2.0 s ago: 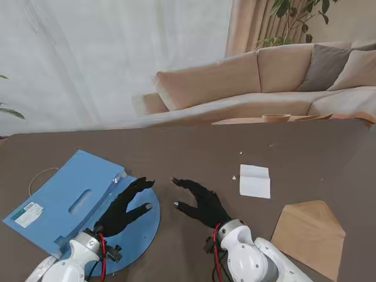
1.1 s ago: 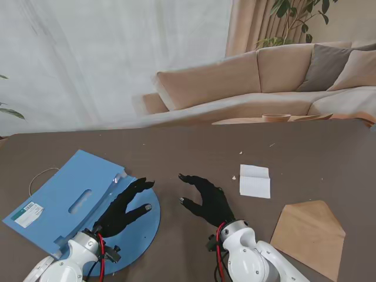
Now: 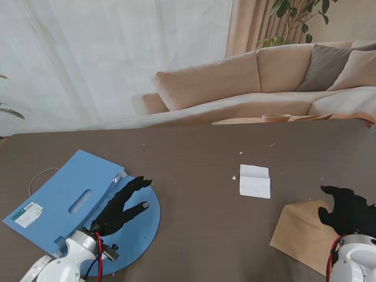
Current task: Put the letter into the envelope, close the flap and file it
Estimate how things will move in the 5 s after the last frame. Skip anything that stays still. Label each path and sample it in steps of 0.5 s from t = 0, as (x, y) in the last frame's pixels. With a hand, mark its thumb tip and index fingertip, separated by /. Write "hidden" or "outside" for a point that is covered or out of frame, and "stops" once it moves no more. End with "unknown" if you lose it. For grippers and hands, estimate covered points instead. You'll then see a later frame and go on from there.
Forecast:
brown paper envelope: (311, 237) (311, 237) (307, 240) (304, 242) (304, 239) (298, 226) (279, 205) (245, 184) (208, 177) (187, 179) (186, 182)
left robot hand: (148, 204)/(152, 181) (149, 205)/(153, 182) (150, 204)/(154, 181) (150, 204)/(154, 181) (150, 203)/(154, 180) (149, 203)/(152, 179) (149, 202)/(153, 179) (153, 199)/(156, 173) (158, 194)/(160, 165) (163, 185)/(162, 160) (162, 178)/(158, 167)
right robot hand: (320, 209)/(321, 187) (329, 231)/(338, 204) (330, 229)/(335, 211) (330, 228)/(331, 217) (331, 222)/(331, 215) (323, 206)/(324, 199) (298, 184)/(298, 177) (257, 162)/(257, 156) (219, 153)/(218, 147) (195, 153)/(193, 147) (191, 155)/(188, 148)

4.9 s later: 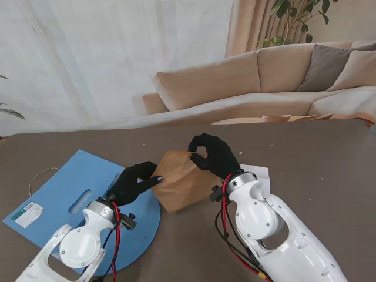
brown paper envelope: (186, 181) (185, 184) (181, 186) (178, 186) (179, 186) (178, 186) (176, 185) (176, 185) (176, 184) (177, 183) (175, 177)
white folded letter: (255, 182) (255, 182) (255, 182) (255, 182) (255, 182) (255, 182) (256, 182) (255, 182) (254, 181) (252, 179) (233, 176)
left robot hand: (162, 179)/(157, 167) (162, 177)/(159, 166) (160, 175)/(158, 164) (159, 175)/(158, 164) (161, 174)/(160, 163) (160, 173)/(159, 163) (158, 173)/(157, 163) (158, 173)/(157, 163) (159, 172)/(158, 162) (160, 171)/(159, 161) (159, 164)/(158, 154)
right robot hand: (192, 155)/(189, 150) (188, 156)/(184, 142) (215, 159)/(217, 136) (255, 174)/(254, 156) (264, 180)/(260, 165) (262, 182)/(257, 168) (263, 184)/(259, 174) (263, 179)/(261, 173) (261, 175)/(259, 169) (258, 173)/(257, 166) (240, 169)/(240, 162)

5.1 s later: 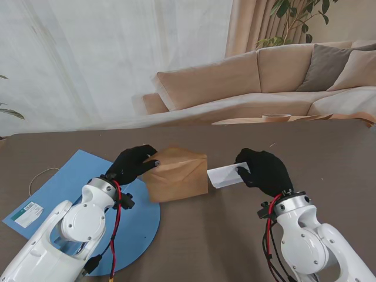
brown paper envelope: (175, 175) (183, 175) (184, 175) (185, 174) (187, 174) (185, 173) (183, 174) (183, 174) (181, 172) stops
white folded letter: (229, 175) (196, 167) (193, 161) (191, 165) (190, 167) (190, 163) (189, 166) (188, 162) (187, 167) (186, 167) (181, 168)
left robot hand: (159, 163)/(157, 153) (164, 162)/(163, 150) (166, 163)/(165, 151) (168, 163)/(165, 150) (169, 162)/(167, 149) (168, 162)/(165, 150) (167, 161)/(164, 149) (166, 163)/(163, 150) (166, 161)/(163, 149) (167, 160)/(164, 148) (168, 159)/(165, 148)
right robot hand: (237, 169)/(236, 162) (204, 160)/(203, 154) (198, 153)/(197, 147) (196, 154)/(194, 148) (194, 154)/(192, 148) (195, 151)/(193, 145) (194, 154)/(192, 147) (194, 150)/(192, 144) (193, 159)/(189, 151) (193, 158)/(189, 150) (185, 160)/(182, 152)

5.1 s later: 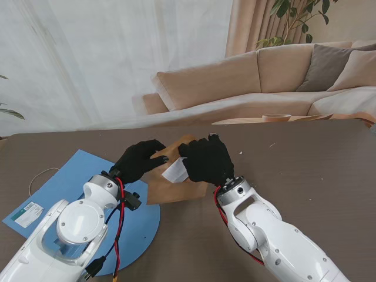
robot's right hand: (191, 158) (199, 156) (192, 158) (190, 155) (191, 156) (195, 158) (190, 159) (196, 158) (193, 159) (197, 157) (190, 160)

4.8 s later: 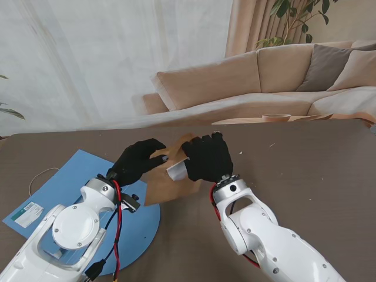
brown paper envelope: (175, 170) (173, 167) (176, 170) (172, 173) (169, 172) (169, 166) (168, 164) stops
white folded letter: (183, 169) (182, 167) (182, 169) (180, 173) (178, 173) (177, 173) (175, 170) (173, 170) stops
left robot hand: (168, 158)/(166, 147) (168, 157)/(166, 146) (168, 156)/(166, 145) (169, 156)/(166, 145) (167, 153)/(165, 142) (167, 149)/(164, 137) (165, 146)/(162, 136) (163, 146)/(160, 136) (160, 145)/(157, 134) (158, 145)/(155, 134) (157, 145)/(154, 133)
right robot hand: (186, 161)/(183, 148) (182, 165)/(178, 151) (187, 164)/(182, 148) (189, 164)/(183, 148) (187, 167)/(181, 151) (184, 169)/(177, 155) (187, 163)/(180, 146) (210, 165)/(213, 136) (203, 172)/(209, 143) (197, 167)/(205, 146) (193, 164)/(202, 148)

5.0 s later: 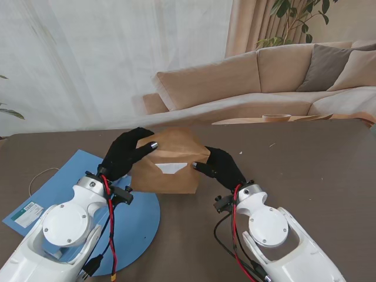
brown paper envelope: (169, 162) (176, 167) (183, 166) (186, 170) (184, 179) (184, 179) (183, 176) (180, 167) (183, 172) (184, 179) (186, 179)
white folded letter: (172, 169) (177, 168) (184, 164) (186, 166) (184, 173) hidden hidden hidden hidden hidden hidden
left robot hand: (157, 145)/(154, 133) (156, 148)/(156, 138) (157, 164)/(160, 137) (149, 150)/(160, 134) (159, 157)/(164, 145) (161, 168)/(161, 159) (160, 167)/(159, 157) (158, 157)/(156, 149) (161, 162)/(160, 153) (162, 166)/(162, 157) (160, 167)/(165, 150)
right robot hand: (193, 164)/(202, 148) (196, 159)/(207, 143) (203, 155)/(214, 140) (205, 156)/(216, 140) (202, 162)/(206, 150) (204, 163)/(205, 150) (203, 163)/(203, 150) (201, 166)/(206, 146) (201, 163)/(202, 149) (199, 166)/(199, 156) (203, 164)/(203, 155)

